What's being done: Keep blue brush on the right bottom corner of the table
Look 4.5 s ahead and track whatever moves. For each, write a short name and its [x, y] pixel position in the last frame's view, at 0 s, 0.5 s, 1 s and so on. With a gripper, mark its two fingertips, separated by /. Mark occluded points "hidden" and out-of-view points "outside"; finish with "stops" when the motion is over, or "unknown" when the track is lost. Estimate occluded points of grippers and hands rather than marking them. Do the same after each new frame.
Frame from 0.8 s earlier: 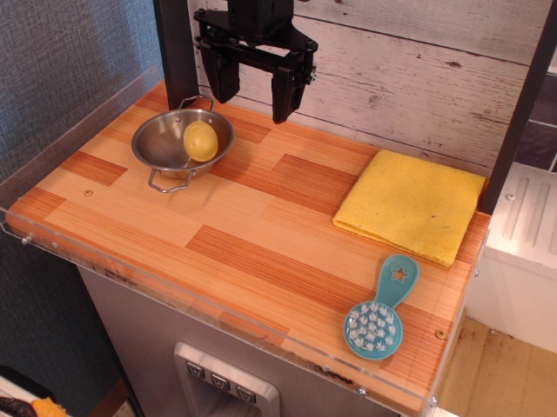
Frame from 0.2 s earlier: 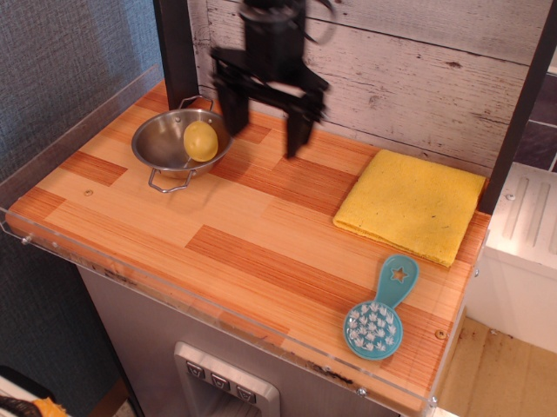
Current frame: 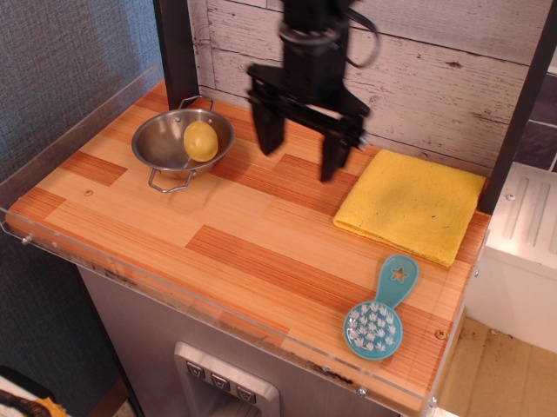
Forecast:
blue scrub brush: [381, 309] [381, 309] [381, 309] [372, 303] [381, 289] [335, 171] [309, 153] [286, 162] [283, 174] [285, 180]
black robot gripper: [270, 154]/[326, 181] [315, 225]/[376, 262] [342, 288]/[403, 330] [353, 293]/[399, 326] [377, 287]/[407, 301] [330, 169]/[359, 182] [303, 153]/[330, 166] [280, 162]/[305, 175] [271, 166]/[300, 180] [260, 145]/[302, 166]

